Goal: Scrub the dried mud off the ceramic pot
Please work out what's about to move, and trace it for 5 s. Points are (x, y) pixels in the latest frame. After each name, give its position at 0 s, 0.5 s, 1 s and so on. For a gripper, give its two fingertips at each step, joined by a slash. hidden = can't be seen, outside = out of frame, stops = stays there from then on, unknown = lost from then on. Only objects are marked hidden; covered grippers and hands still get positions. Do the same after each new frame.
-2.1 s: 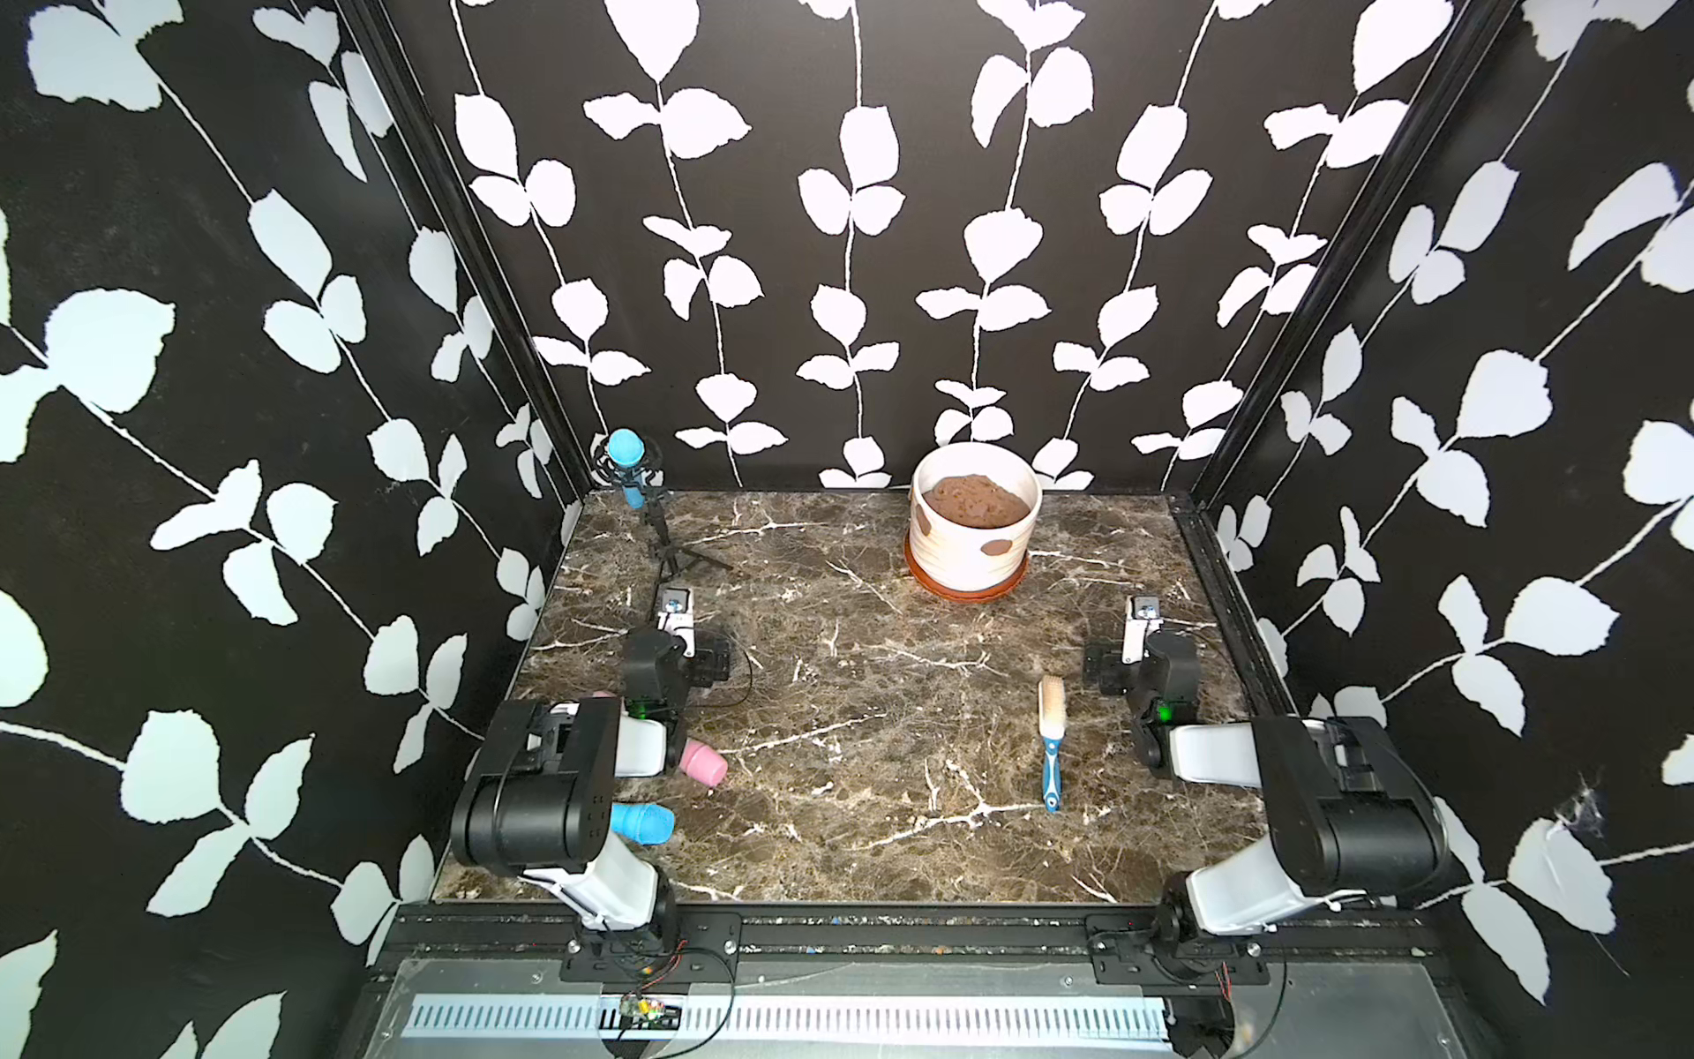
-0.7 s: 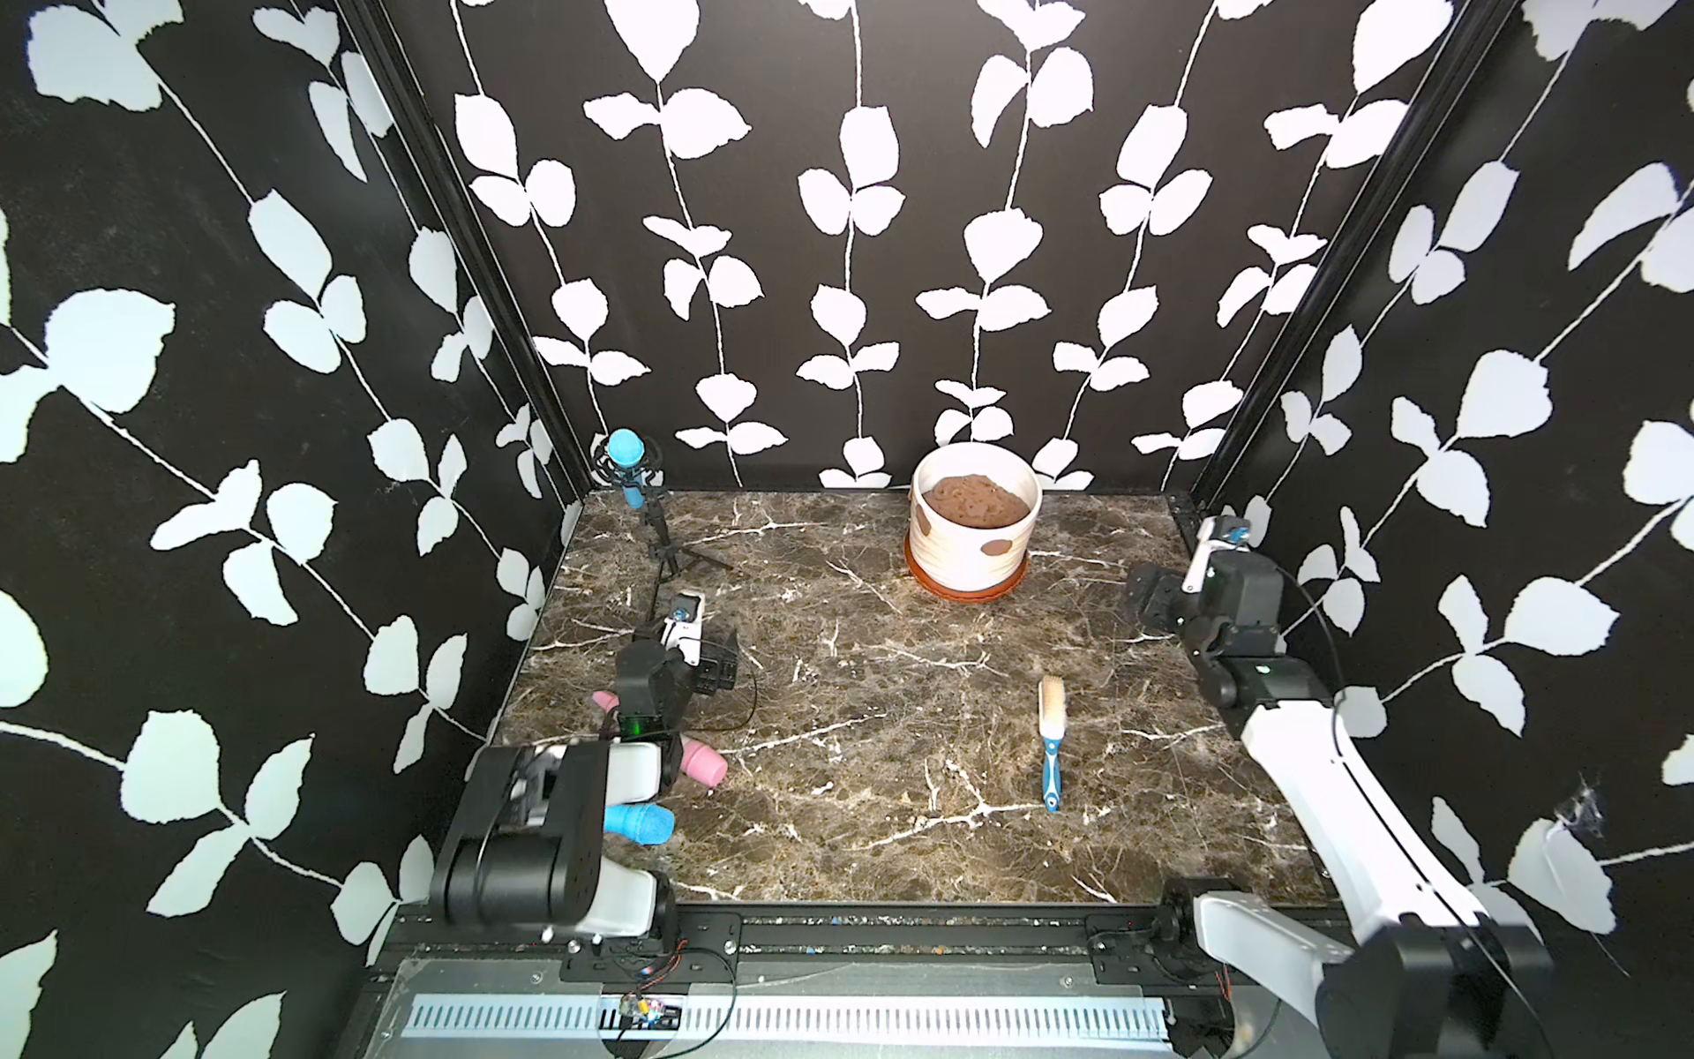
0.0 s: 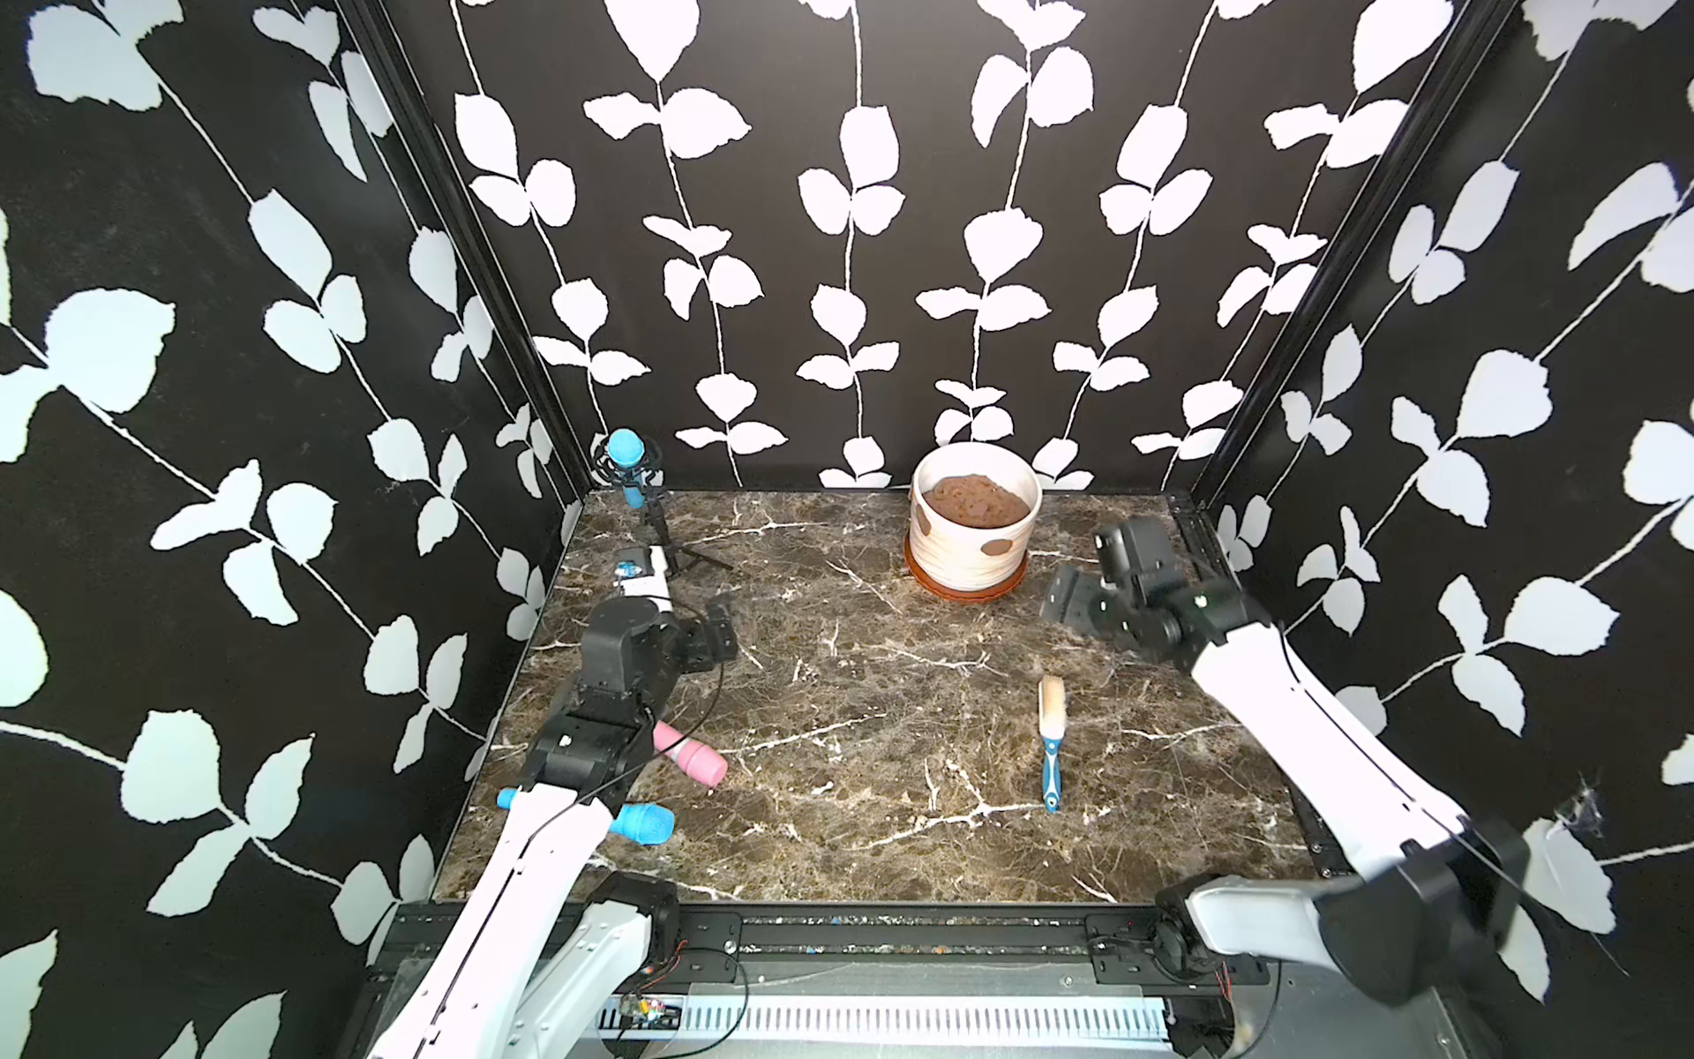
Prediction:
white ceramic pot with soil: (971, 519) (971, 519) (971, 519) (971, 519) (968, 533) (963, 556) (871, 606) (844, 641) (875, 634) (896, 624) (900, 622)
terracotta saucer: (966, 553) (966, 553) (966, 553) (966, 553) hidden hidden hidden hidden hidden (887, 649) (887, 649)
oval mud patch: (995, 548) (995, 548) (995, 548) (995, 548) (976, 563) (945, 588) (881, 651) (868, 688) (898, 681) (917, 672) (921, 670)
angular mud patch: hidden hidden hidden hidden hidden (905, 561) (829, 641) hidden (845, 677) (864, 664) (868, 662)
robot's left gripper: (657, 611)/(728, 600) (797, 624)/(856, 650) (800, 652)/(855, 682) (801, 650)/(855, 682) (800, 649)/(855, 681) (800, 646)/(854, 679) (784, 629)/(842, 666) (778, 623)/(836, 662) (779, 624)/(837, 663) (787, 630)/(843, 669) (798, 640)/(852, 680)
robot's right gripper: (1051, 595)/(1117, 620) (1018, 496)/(1069, 512) (1024, 511)/(1059, 521) (1020, 519)/(1048, 530) (1026, 523)/(1037, 527) (1024, 538)/(1029, 538) (923, 564)/(927, 562) (895, 589)/(900, 585) (948, 575)/(973, 564) (991, 580)/(1044, 577) (1038, 723)/(1095, 728)

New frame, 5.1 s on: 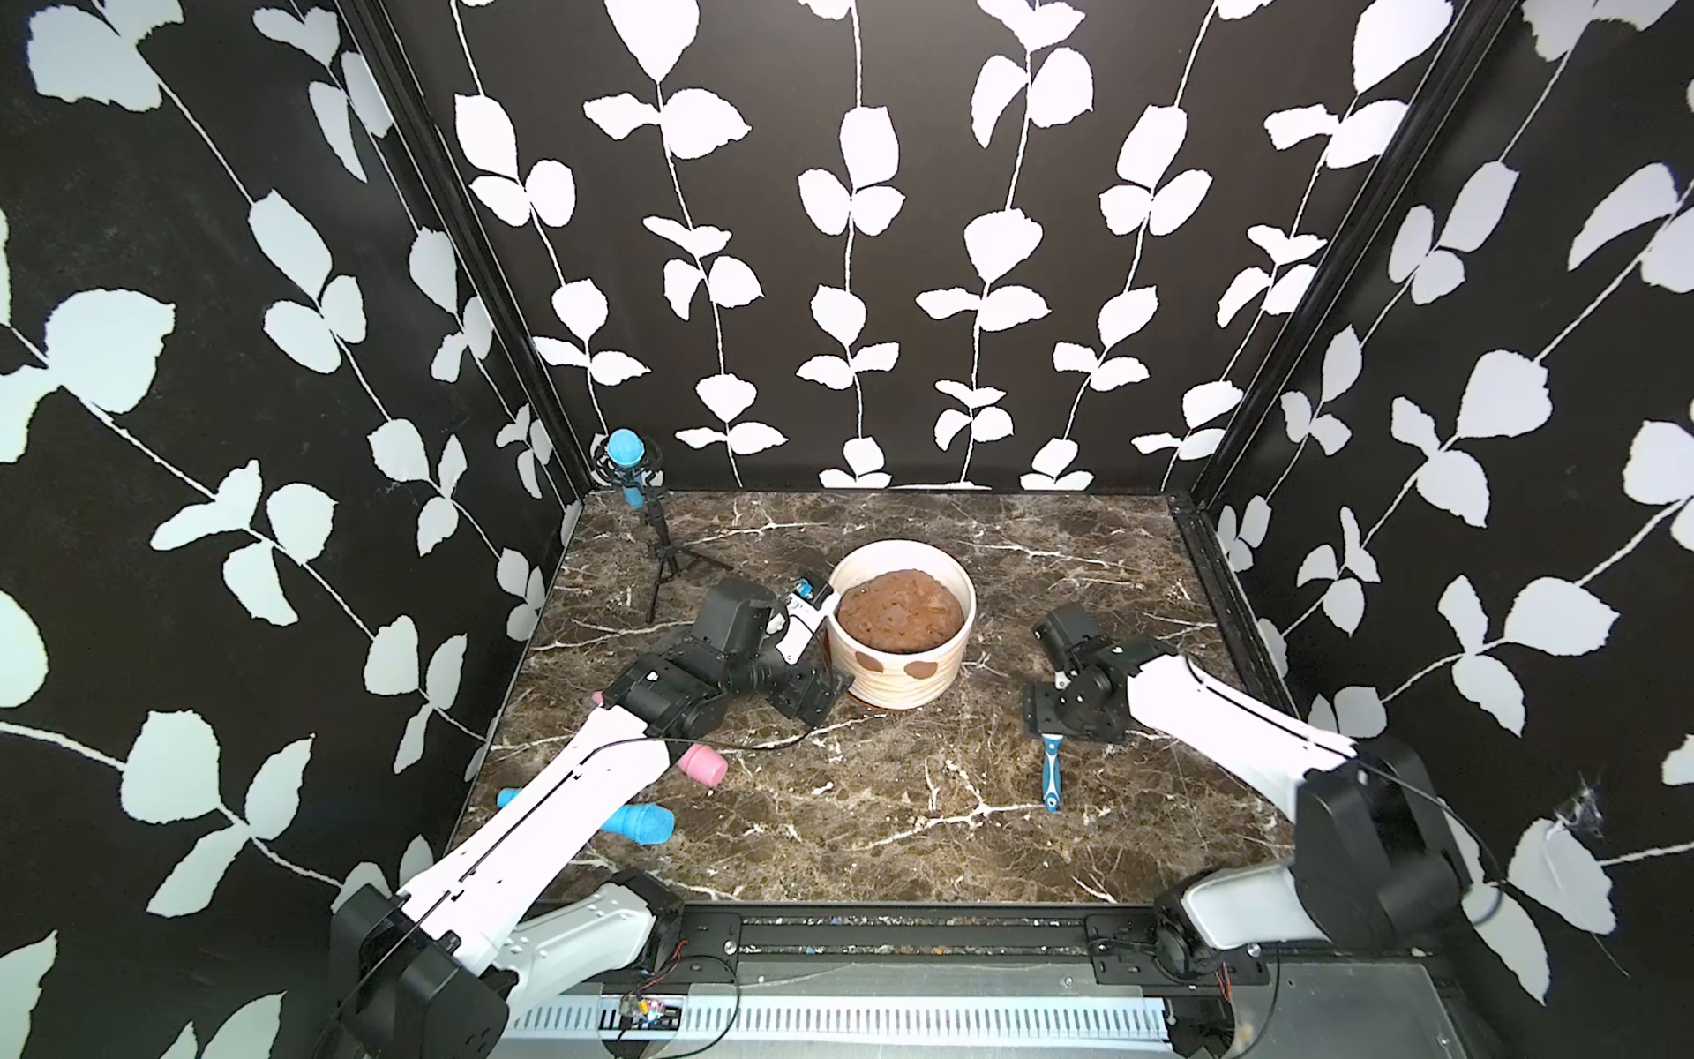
blue-handled scrub brush: (1051, 741) (1049, 736) (999, 714) (920, 693) (897, 691) (906, 689) (923, 701) (934, 697) (942, 688) (1022, 678) (1018, 634)
robot's left gripper: (798, 640)/(851, 680) (794, 637)/(848, 677) (795, 618)/(854, 632) (847, 633)/(891, 629) (877, 637)/(893, 638) (885, 643)/(891, 644) (902, 650)/(906, 650) (910, 642)/(912, 643) (909, 634)/(916, 635) (812, 630)/(864, 628) (718, 693)/(786, 685)
robot's right gripper: (1034, 721)/(1088, 726) (1032, 712)/(1054, 714) (985, 680)/(1006, 672) (875, 681)/(892, 659) (863, 679)/(879, 655) (893, 693)/(926, 649) (930, 761)/(937, 738) (935, 752)/(934, 739) (924, 715)/(924, 713) (1006, 691)/(1012, 692) (1014, 648)/(1020, 648)

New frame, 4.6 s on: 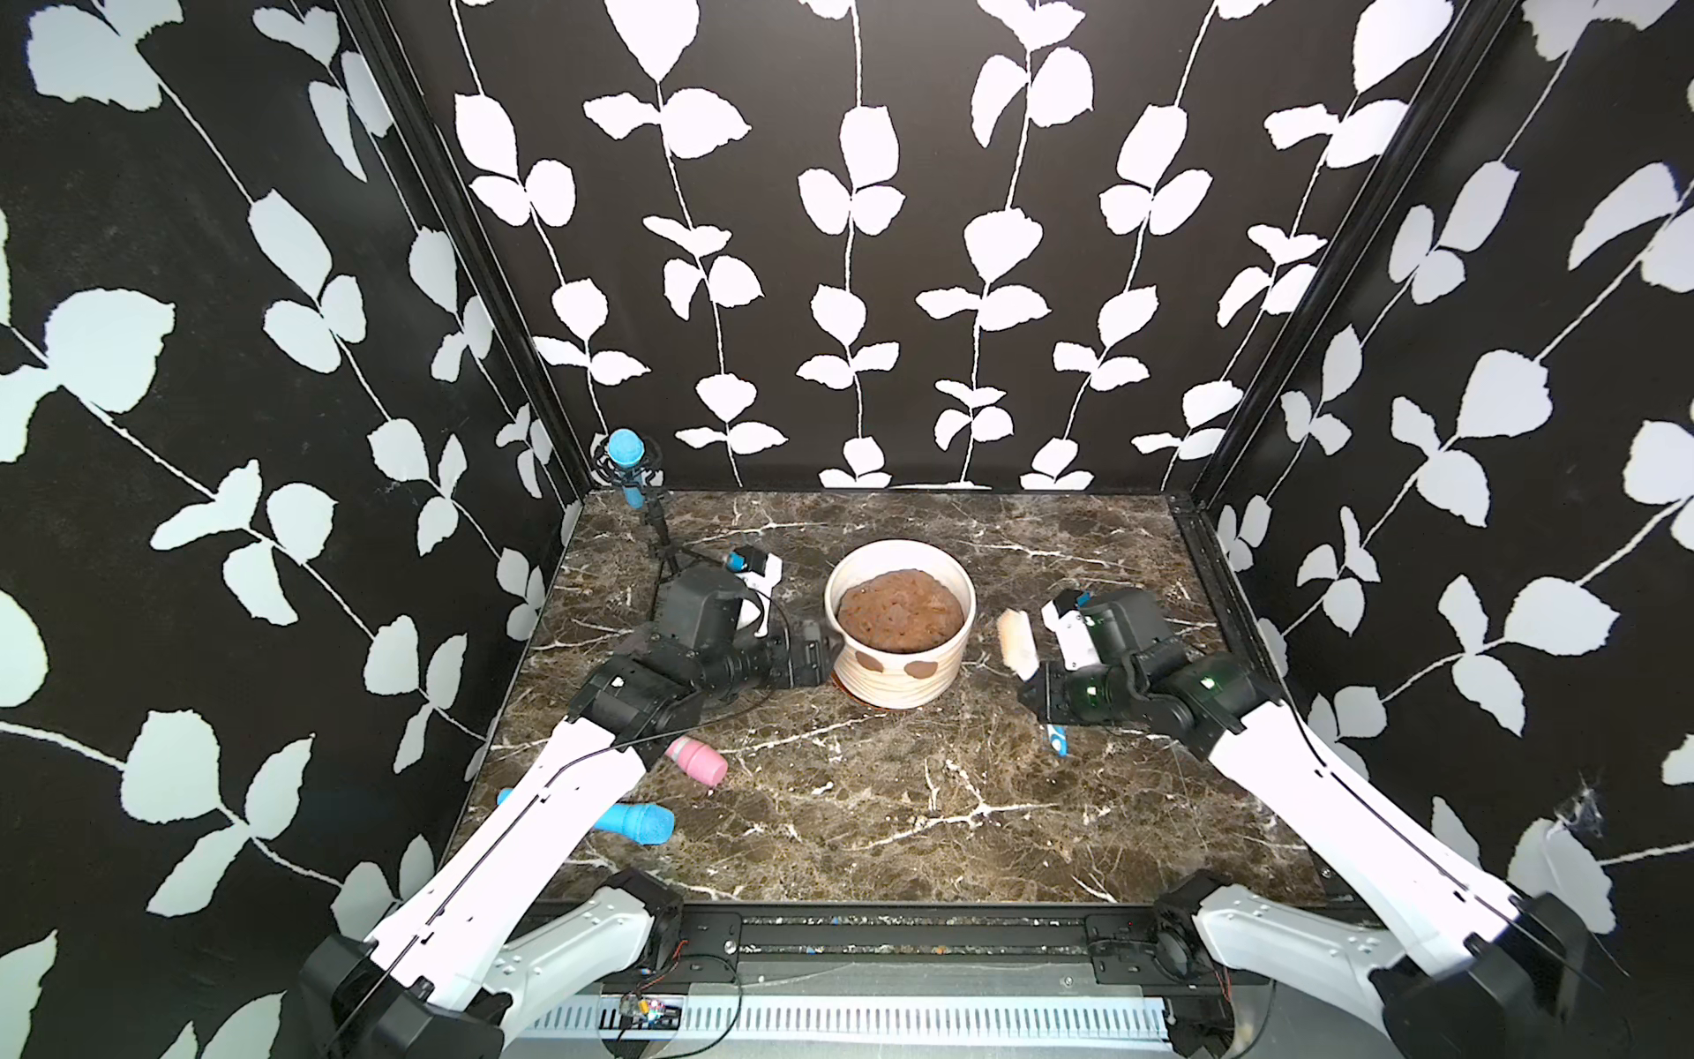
blue-handled scrub brush: (1035, 683) (1014, 622) (998, 627) (998, 647) (1005, 654) (1014, 657) (999, 659) (1020, 686) (1033, 674) (1007, 665) (964, 680)
robot's left gripper: (781, 643)/(841, 640) (712, 699)/(780, 690) (693, 731)/(760, 715) (694, 732)/(760, 715) (694, 733)/(760, 716) (695, 732)/(761, 715) (695, 733)/(761, 716) (696, 734)/(761, 717) (697, 734)/(763, 717) (709, 729)/(773, 716) (804, 684)/(850, 683)
robot's right gripper: (1019, 695)/(1025, 696) (1007, 635)/(1013, 635) (993, 644)/(999, 643) (995, 670)/(1002, 669) (1015, 698)/(1021, 697) (1011, 670)/(1017, 669) (993, 676)/(999, 675) (1026, 712)/(1033, 710) (1035, 677)/(1041, 676) (1016, 680)/(1021, 675) (977, 696)/(980, 689)

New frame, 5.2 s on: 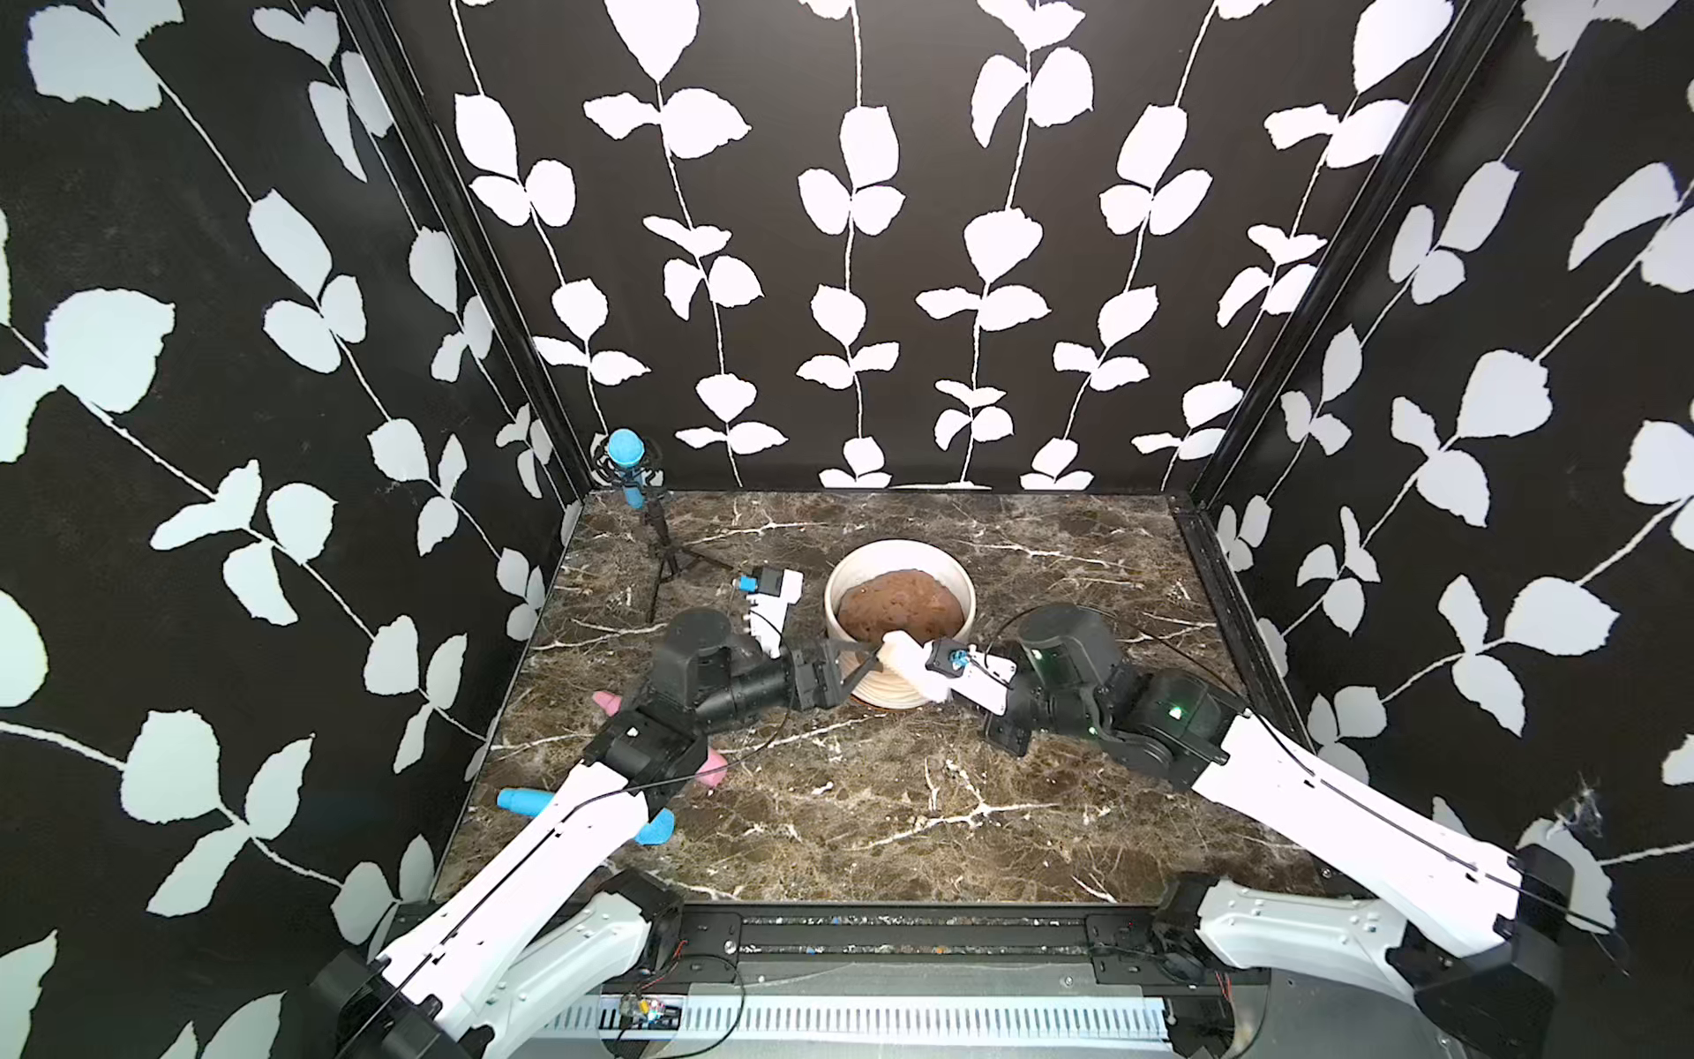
blue-handled scrub brush: (948, 686) (948, 675) (942, 683) (929, 712) (931, 712) (934, 688) (926, 693) stops
robot's left gripper: (839, 650)/(878, 652) (858, 644)/(886, 638) (854, 656)/(883, 651) (871, 656)/(895, 658) (884, 665)/(902, 668) stops
robot's right gripper: (945, 695)/(948, 688) (940, 681)/(942, 673) (941, 683)/(943, 675) (929, 712)/(929, 704) (925, 710)/(926, 702) (927, 697)/(929, 689) (920, 694)/(922, 686) (916, 695)/(918, 688) (933, 733)/(941, 685) (936, 741)/(932, 728) (923, 730)/(924, 726)

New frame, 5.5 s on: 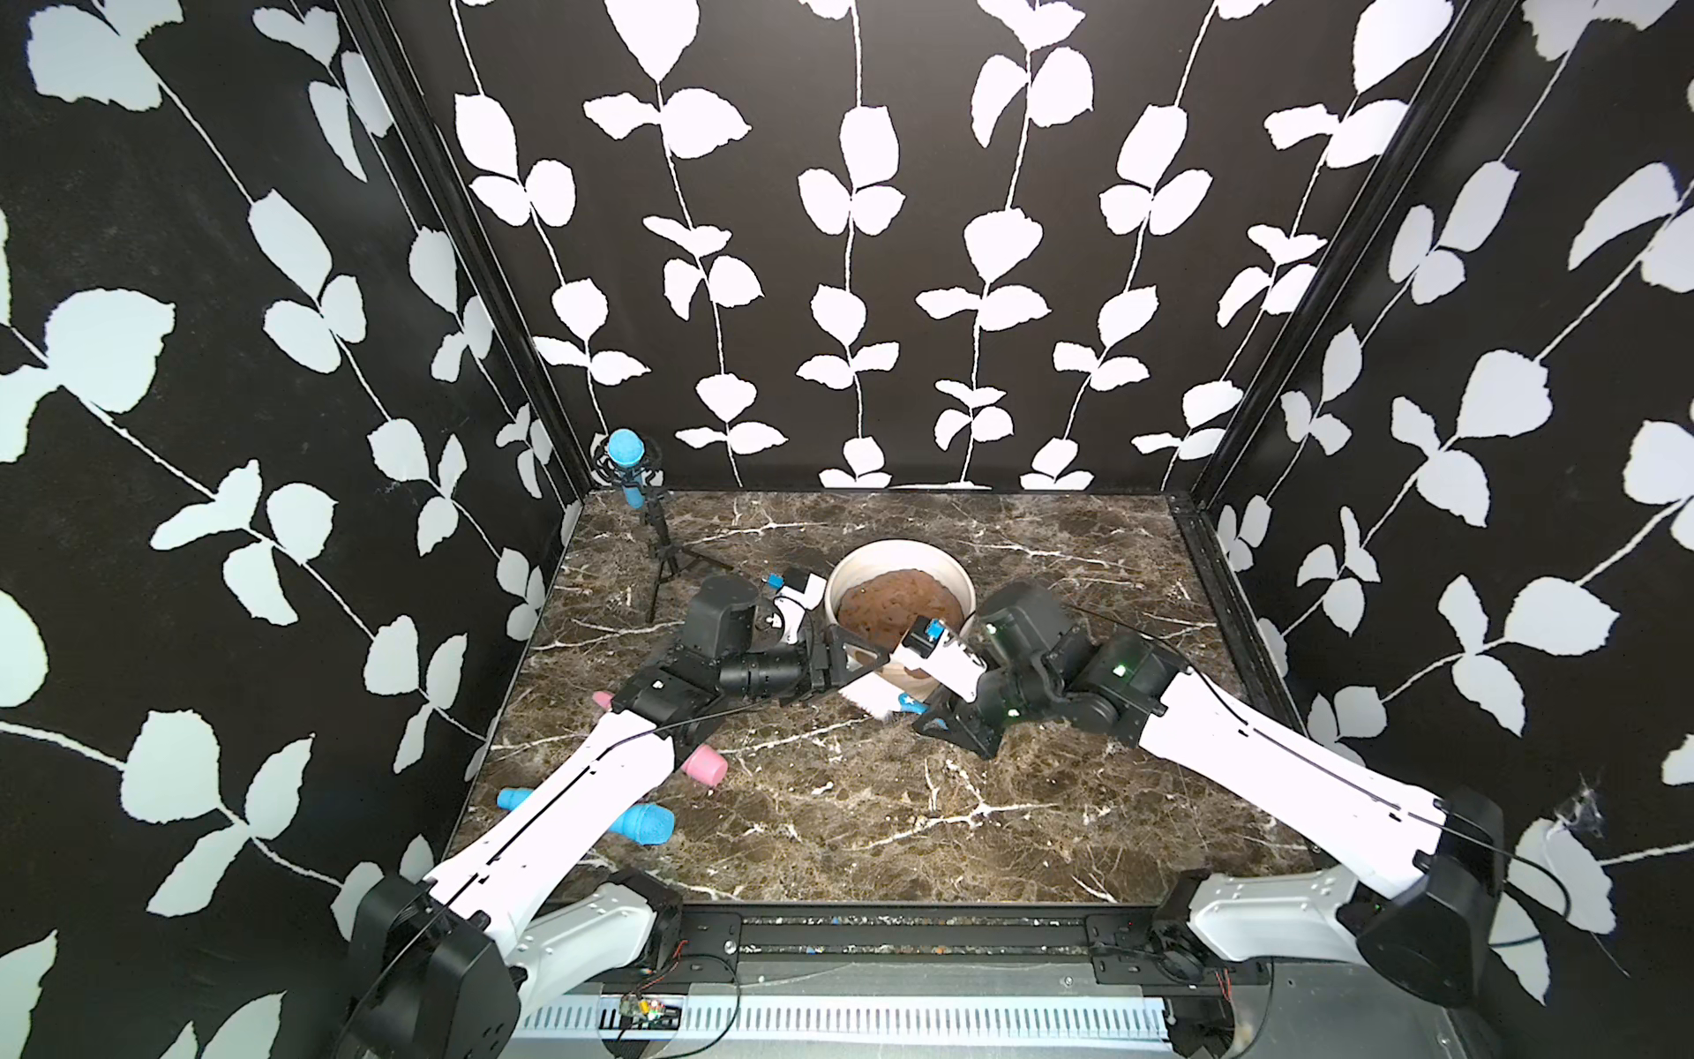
blue-handled scrub brush: (911, 707) (912, 706) (914, 705) (915, 704) (927, 706) (960, 713) (975, 709) (985, 697) (1006, 712) (1000, 744) (942, 702)
oval mud patch: hidden hidden hidden (921, 670) (921, 670) (921, 670) (921, 670) (921, 670) hidden hidden (913, 728)
robot's left gripper: (863, 673)/(886, 657) (875, 666)/(883, 659) (878, 672)/(886, 668) (885, 667)/(891, 666) (876, 666)/(896, 665) (814, 672)/(856, 667) (751, 714)/(808, 703) stops
robot's right gripper: (916, 728)/(922, 716) (917, 707)/(924, 693) (922, 715)/(943, 689) (907, 716)/(910, 714) (903, 714)/(904, 714) (982, 729)/(985, 723) (964, 702)/(966, 696) (986, 708)/(989, 703) (1016, 729)/(1019, 725) (997, 760)/(999, 754) (913, 697)/(916, 693)

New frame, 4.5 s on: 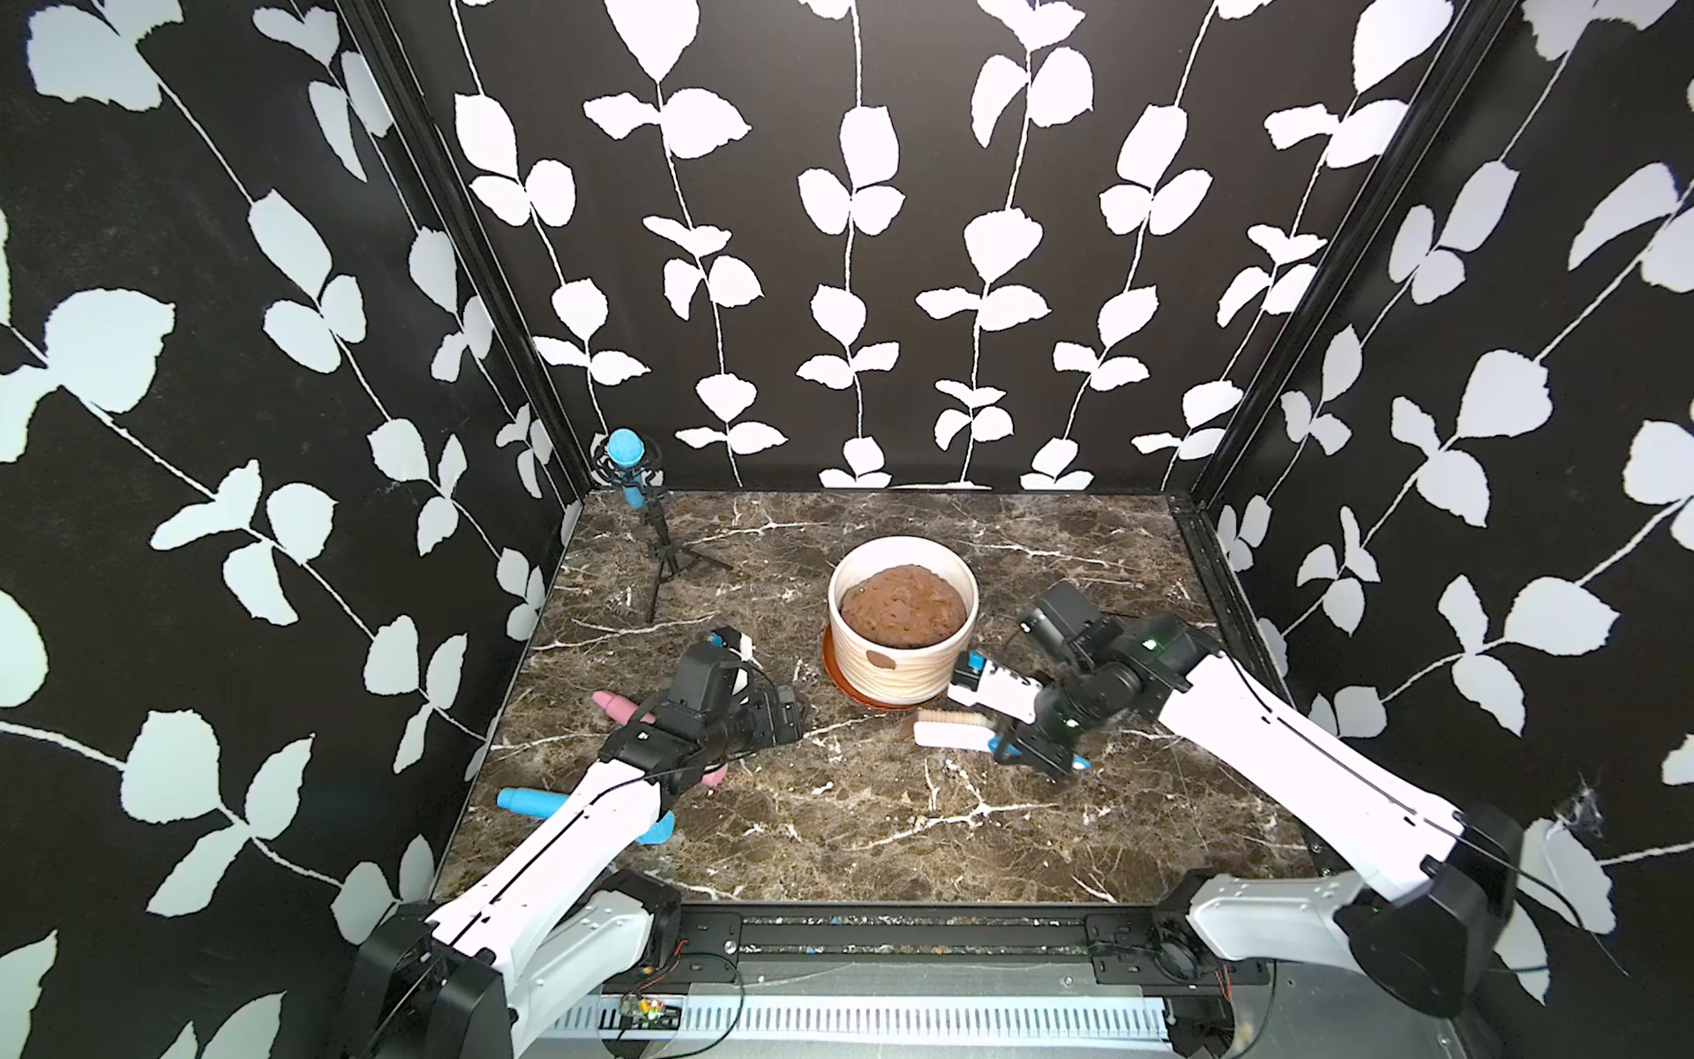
white ceramic pot with soil: (903, 620) (903, 620) (903, 620) (903, 620) (903, 620) (903, 620) (903, 620) (892, 621) (866, 618) (839, 611) (823, 609)
blue-handled scrub brush: (1000, 744) (942, 702) (933, 709) (970, 747) (979, 724) (1042, 665) (1057, 651) (1034, 671) (1022, 684) (1008, 699) (987, 707)
terracotta saucer: (887, 657) (887, 657) (887, 657) (887, 657) (887, 657) (887, 657) (887, 657) (887, 657) (875, 649) (858, 638) hidden
angular mud patch: (879, 659) hidden hidden (876, 733) stops
robot's left gripper: (750, 719)/(807, 707) (742, 724)/(800, 710) (742, 725)/(799, 711) (743, 725)/(800, 711) (773, 698)/(826, 696) (857, 636)/(890, 687) (888, 643)/(893, 680) (898, 653)/(898, 654) (899, 642)/(900, 643) (887, 606)/(889, 606) (909, 584)/(911, 584)
robot's right gripper: (997, 760)/(999, 754) (913, 697)/(916, 693) (932, 720)/(936, 716) (969, 775)/(972, 771) (958, 727)/(961, 722) (1057, 655)/(1063, 651) (1056, 663)/(1062, 659) (1021, 673)/(1026, 669) (1016, 690)/(1020, 685) (1000, 719)/(1004, 714) (976, 729)/(979, 723)

